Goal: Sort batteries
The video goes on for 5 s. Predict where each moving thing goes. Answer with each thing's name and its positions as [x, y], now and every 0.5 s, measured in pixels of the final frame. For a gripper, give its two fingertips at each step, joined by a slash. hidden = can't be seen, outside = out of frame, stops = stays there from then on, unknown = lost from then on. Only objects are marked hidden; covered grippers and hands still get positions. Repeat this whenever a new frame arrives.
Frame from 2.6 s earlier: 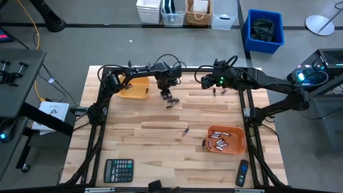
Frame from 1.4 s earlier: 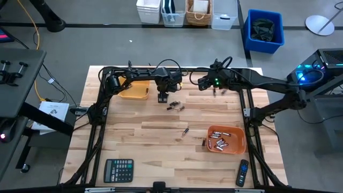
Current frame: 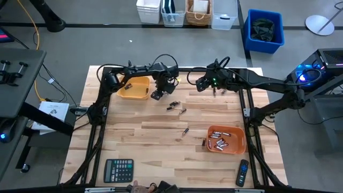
silver-purple battery: [165, 95] [165, 96] hidden hidden hidden [196, 102] [213, 134] [213, 140] [212, 145] stops
robot's left gripper: [163, 91]/[160, 96] [165, 89]/[162, 94] [164, 93]/[160, 98] [164, 96]/[163, 99] [164, 92]/[164, 93] [196, 99]/[196, 100] [216, 134]/[216, 135] [213, 117]/[213, 125] [175, 94]/[176, 98] [145, 66]/[148, 70] [136, 63]/[139, 67]
robot's right gripper: [199, 79]/[206, 77] [199, 79]/[206, 77] [199, 79]/[206, 77] [199, 79]/[205, 77] [198, 75]/[205, 72] [206, 66]/[212, 64] [209, 65]/[214, 63] [208, 67]/[213, 65] [210, 76]/[216, 75] [208, 84]/[215, 83] [210, 92]/[216, 91]

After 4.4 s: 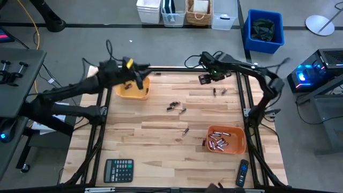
black battery: [214, 92] [214, 92] [214, 92] hidden hidden hidden [131, 93] stops
robot's left gripper: [150, 66]/[153, 70] [136, 63]/[139, 67] [137, 59]/[140, 63] [127, 49]/[130, 54] [123, 43]/[126, 46] [123, 43]/[126, 46] [131, 52]/[135, 54] [157, 68]/[161, 71] [158, 70]/[161, 74] [156, 72]/[158, 76] [157, 80]/[158, 80]
robot's right gripper: [209, 83]/[215, 81] [211, 93]/[217, 91] [211, 92]/[217, 91] [208, 96]/[209, 95] [157, 85]/[157, 84] [140, 83]/[143, 82] [166, 60]/[172, 57] [197, 39]/[204, 37] [194, 45]/[201, 41] stops

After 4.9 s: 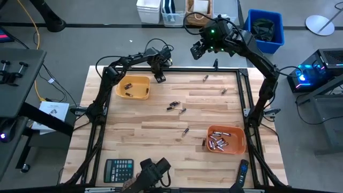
black battery: [170, 108] [170, 108] [170, 108] [170, 108] [170, 108] hidden hidden hidden [140, 91] [140, 95] [140, 96]
black battery: [176, 103] [176, 103] [176, 103] [176, 103] [176, 103] [177, 105] [179, 108] [181, 110] stops
robot's left gripper: [157, 77]/[158, 79] [164, 76]/[165, 77] [139, 85]/[139, 85] [141, 77]/[146, 83] [166, 97]/[168, 105] [169, 104]/[171, 111] [163, 113]/[163, 113] [145, 85]/[146, 86] [153, 81]/[153, 89] [176, 98]/[171, 105] [169, 105]/[167, 109]
robot's right gripper: [194, 46]/[201, 41] [197, 44]/[203, 39] [197, 42]/[203, 37] [202, 38]/[208, 33] [210, 43]/[217, 39] [211, 45]/[217, 41] stops

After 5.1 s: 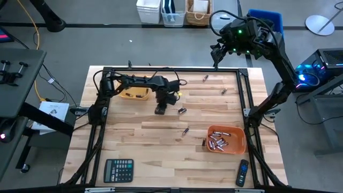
black battery: hidden [170, 123] [178, 129] [185, 125] hidden hidden hidden hidden hidden hidden hidden
robot's left gripper: [164, 109]/[164, 110] [163, 90]/[163, 90] [150, 88]/[151, 88] [171, 105]/[169, 112] [190, 122]/[188, 129] [190, 127]/[190, 133] [187, 129]/[189, 136] [185, 129]/[188, 135] [182, 130]/[182, 131] [167, 103]/[167, 104] [138, 87]/[139, 88]
robot's right gripper: [211, 47]/[217, 42] [211, 47]/[217, 41] [210, 51]/[216, 46] [206, 90]/[212, 85] [209, 112]/[215, 110] [201, 110]/[206, 108] [202, 108]/[207, 105] [203, 106]/[208, 104] [203, 105]/[209, 102] [204, 102]/[210, 99] [204, 101]/[210, 99]

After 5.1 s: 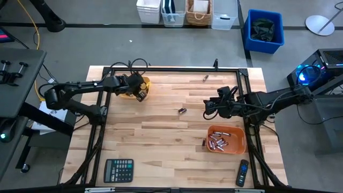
silver-grey battery: [183, 111] [183, 111] [183, 111] [183, 111] [183, 111] hidden hidden [184, 112] [186, 113] [187, 114] [189, 115]
robot's left gripper: [137, 87]/[139, 88] [143, 83]/[149, 88] [159, 84]/[163, 90] [177, 105]/[181, 111] [184, 104]/[187, 112] [181, 107]/[185, 113] [180, 103]/[184, 107] [179, 105]/[183, 110] [179, 106]/[181, 110] [177, 111]/[177, 112] [167, 91]/[168, 92]

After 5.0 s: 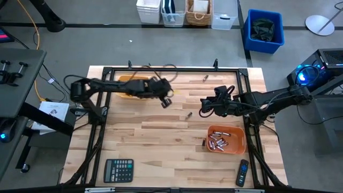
silver-grey battery: [189, 115] [189, 115] [189, 115] hidden hidden hidden [153, 83] hidden hidden hidden [139, 95]
robot's left gripper: [167, 91]/[168, 92] [135, 88]/[136, 88] [136, 84]/[142, 88] [151, 83]/[155, 88] [144, 80]/[146, 85] [137, 67]/[138, 72] [126, 48]/[128, 51] [132, 44]/[132, 46] [127, 43]/[126, 46] [121, 41]/[121, 44] [122, 40]/[122, 43]
robot's right gripper: [201, 99]/[207, 98] [201, 99]/[207, 97] [198, 104]/[203, 102] [191, 121]/[192, 115] [189, 116]/[188, 110] [188, 118]/[187, 114] [165, 98]/[165, 97] [141, 83]/[141, 82] [143, 80]/[147, 76] [182, 74]/[186, 70] [203, 74]/[209, 74]

